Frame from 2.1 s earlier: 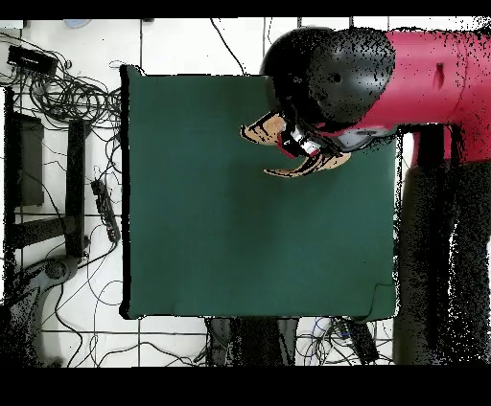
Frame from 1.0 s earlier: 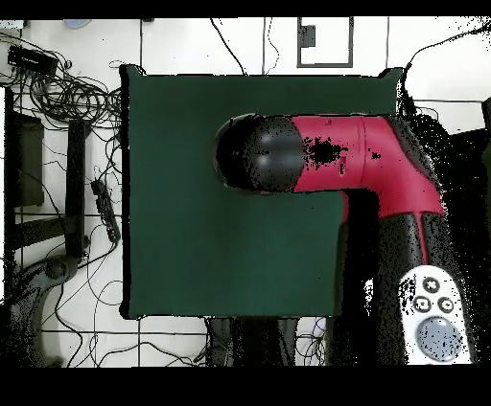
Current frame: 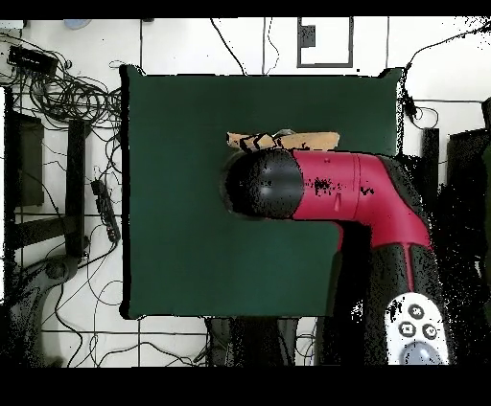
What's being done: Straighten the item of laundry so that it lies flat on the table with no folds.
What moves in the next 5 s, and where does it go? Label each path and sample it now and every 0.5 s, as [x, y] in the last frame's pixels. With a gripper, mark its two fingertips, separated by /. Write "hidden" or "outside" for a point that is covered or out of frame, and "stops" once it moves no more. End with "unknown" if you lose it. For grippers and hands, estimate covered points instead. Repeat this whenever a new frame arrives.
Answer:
orange towel: [279, 156] [278, 160] [274, 167] [270, 172] [266, 178] [258, 185] stops
gripper: [279, 169]/[279, 169] [273, 172]/[273, 172] [258, 177]/[258, 177] [245, 181]/[245, 181] [242, 188]/[242, 188] [232, 191]/[250, 189] [234, 185]/[252, 183] [251, 180]/[269, 180] [266, 176]/[284, 178] [259, 177]/[277, 178] [247, 170]/[263, 170]

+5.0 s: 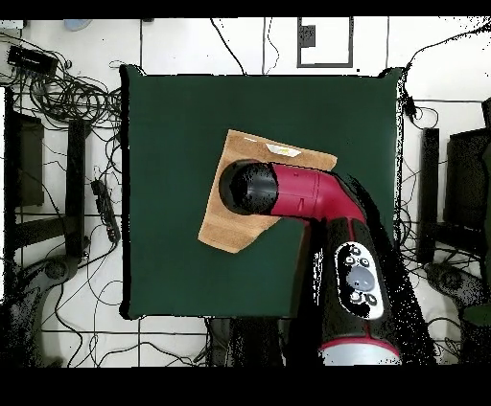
gripper: [250, 172]/[267, 172] [231, 163]/[247, 162] [208, 151]/[224, 149] [208, 140]/[223, 138] [221, 137]/[236, 137] [232, 138]/[247, 138] [232, 136]/[247, 136] [226, 141]/[240, 141] [216, 149]/[231, 148] stops

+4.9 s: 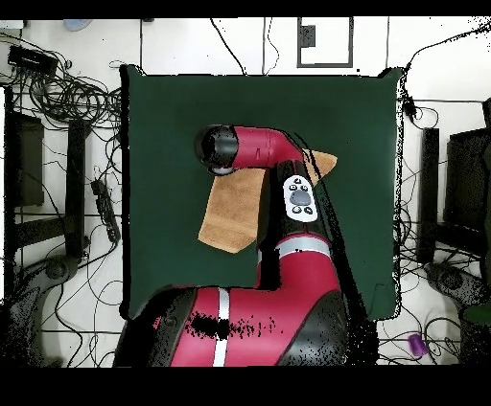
gripper: [215, 152]/[229, 151] [215, 152]/[229, 151] [224, 151]/[224, 151] [223, 152]/[223, 152] [201, 153]/[201, 153] [177, 157]/[177, 157] [185, 158]/[185, 158] [201, 154]/[201, 154] [206, 154]/[206, 154] [225, 152]/[225, 152] [255, 149]/[255, 149]

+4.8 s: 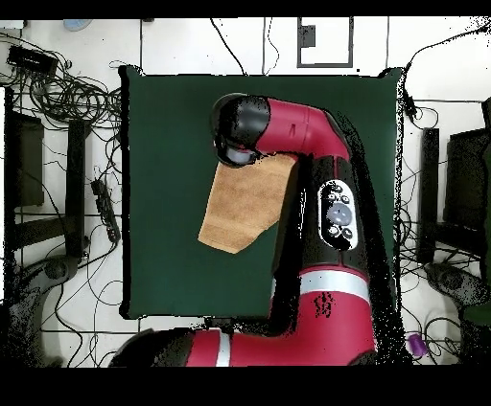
gripper: [245, 150]/[245, 150] [264, 145]/[264, 146] [251, 141]/[266, 145] [246, 140]/[261, 144] [245, 142]/[260, 146] [240, 150]/[255, 154] [236, 157]/[251, 160] [235, 159]/[249, 162] [228, 162]/[242, 164] [228, 161]/[242, 164] [235, 160]/[236, 160]

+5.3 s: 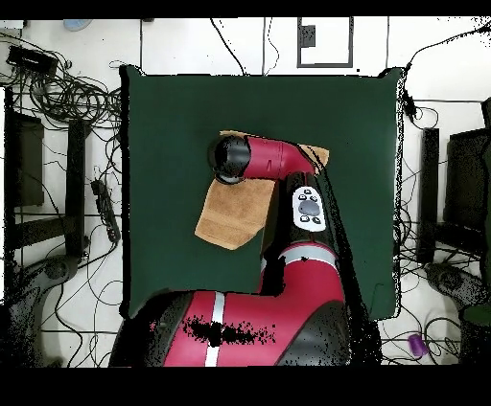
orange towel: [255, 185] [255, 184] [252, 182] [245, 176] [239, 172] [239, 171] [235, 168] [232, 166] [227, 163] [222, 160] [217, 157]
gripper: [236, 159]/[236, 159] [235, 159]/[235, 159] [232, 156]/[232, 156] [223, 146]/[223, 146] [216, 140]/[216, 140] [215, 139]/[215, 139] [211, 136]/[211, 136] [206, 132]/[206, 132] [201, 129]/[201, 129] [195, 126]/[195, 126] [189, 123]/[189, 123]

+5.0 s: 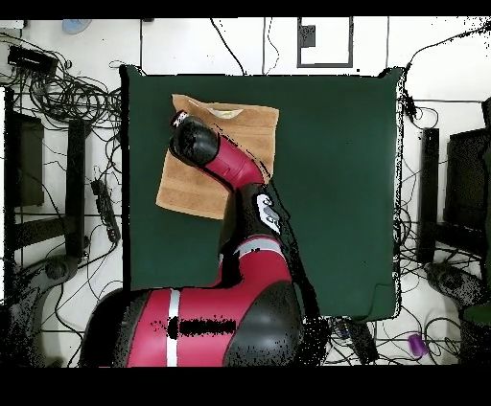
orange towel: [217, 157] [213, 154] [207, 151] [203, 148] [199, 146] [196, 144] stops
gripper: [189, 123]/[189, 123] [183, 120]/[183, 120] [178, 116]/[178, 116] [174, 112]/[174, 112] [169, 109]/[169, 109] [167, 107]/[167, 107] [167, 107]/[167, 107] [165, 107]/[165, 107] [165, 107]/[165, 107] [155, 98]/[165, 108] [150, 99]/[161, 110]

